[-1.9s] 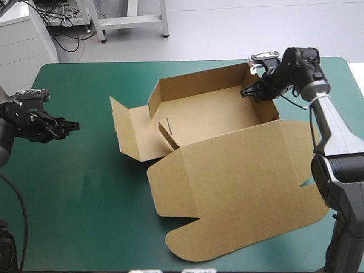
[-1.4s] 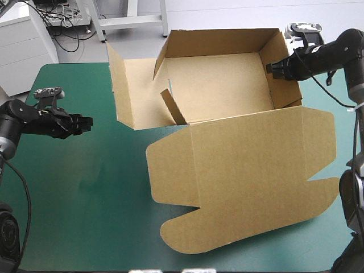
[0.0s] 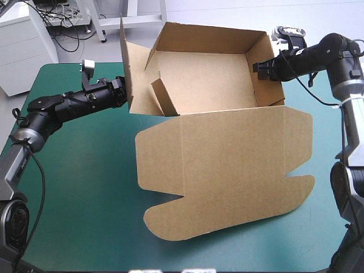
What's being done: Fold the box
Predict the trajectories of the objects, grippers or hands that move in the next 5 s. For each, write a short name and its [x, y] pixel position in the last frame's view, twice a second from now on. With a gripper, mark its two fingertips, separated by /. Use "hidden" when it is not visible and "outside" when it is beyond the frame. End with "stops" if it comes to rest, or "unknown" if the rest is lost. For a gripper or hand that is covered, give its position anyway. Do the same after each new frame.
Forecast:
left gripper: [155, 86]/[154, 84] [151, 65]/[150, 61] [155, 62]/[154, 57] [150, 55]/[149, 49] [150, 61]/[148, 56] [153, 68]/[150, 64] [118, 40]/[114, 37] [65, 35]/[60, 30] [64, 72]/[61, 68] [70, 99]/[68, 95] [103, 98]/[101, 94]
right gripper: [258, 77]/[263, 75] [263, 77]/[267, 75] [263, 77]/[267, 75] [264, 77]/[268, 75] [267, 78]/[272, 76] [268, 79]/[273, 77] [270, 82]/[275, 80] [272, 81]/[276, 78] [271, 78]/[276, 76] [270, 76]/[274, 74] [267, 76]/[272, 74]

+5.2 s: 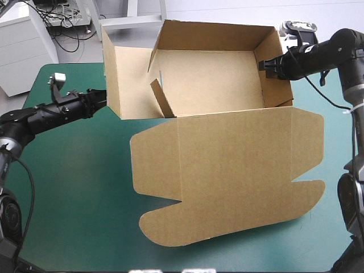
brown cardboard box: [214, 129] [214, 130] [222, 130] [229, 131] [228, 133] [226, 135] [218, 139] [209, 148] [204, 153] [204, 159] [204, 165]
left gripper: [116, 97]/[115, 93] [140, 101]/[139, 97] [148, 88]/[148, 82] [157, 76]/[157, 67] [170, 73]/[169, 66] [179, 75]/[178, 69] [176, 87]/[174, 83] [167, 93]/[163, 90] [162, 97]/[157, 96] [162, 105]/[158, 104] [163, 112]/[159, 111]
right gripper: [266, 76]/[271, 73] [266, 76]/[270, 73] [268, 75]/[273, 73] [271, 75]/[275, 73] [269, 77]/[274, 74] [266, 79]/[271, 77] [260, 84]/[264, 82] [253, 93]/[257, 91] [249, 99]/[253, 98] [248, 107]/[252, 106] [246, 114]/[250, 113]

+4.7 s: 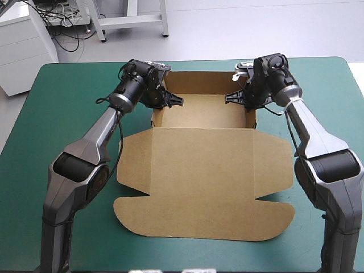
brown cardboard box: [204, 162] [204, 166] [203, 168] [203, 168] [203, 167] [204, 167] [204, 167] [204, 167] [209, 166] [221, 165] [233, 163]
left gripper: [163, 108]/[159, 107] [163, 114]/[159, 113] [164, 115]/[158, 114] [163, 105]/[153, 103] [162, 92]/[147, 90] [162, 80]/[141, 76] [134, 111]/[109, 102] [104, 157]/[72, 147] [85, 181]/[48, 171] [80, 171]/[45, 161] [75, 161]/[41, 151]
right gripper: [247, 110]/[251, 109] [245, 116]/[249, 115] [244, 118]/[249, 117] [242, 113]/[252, 112] [240, 107]/[255, 105] [238, 101]/[259, 98] [237, 100]/[259, 98] [234, 111]/[255, 108] [238, 118]/[256, 115] [252, 114]/[264, 113] [266, 111]/[273, 110]

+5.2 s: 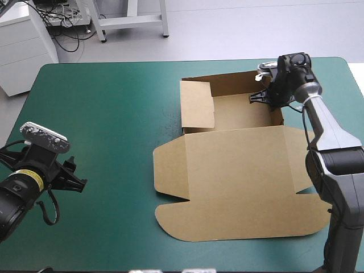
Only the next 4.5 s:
brown cardboard box: [238, 162] [270, 158] [301, 154] [312, 155] stops
left gripper: [73, 158]/[40, 148] [73, 157]/[39, 147] [72, 156]/[39, 147] [72, 156]/[39, 147] [77, 159]/[43, 150] [78, 159]/[43, 149] [64, 152]/[32, 144] [39, 138]/[10, 135] [39, 139]/[8, 136] [49, 158]/[14, 156]
right gripper: [271, 110]/[275, 109] [312, 114]/[316, 113] [353, 117]/[357, 118] [363, 120]/[363, 121] [351, 120]/[363, 124] [345, 116]/[363, 120] [325, 93]/[343, 96] [267, 79]/[278, 84] [264, 93]/[283, 99] [285, 165]/[318, 157]

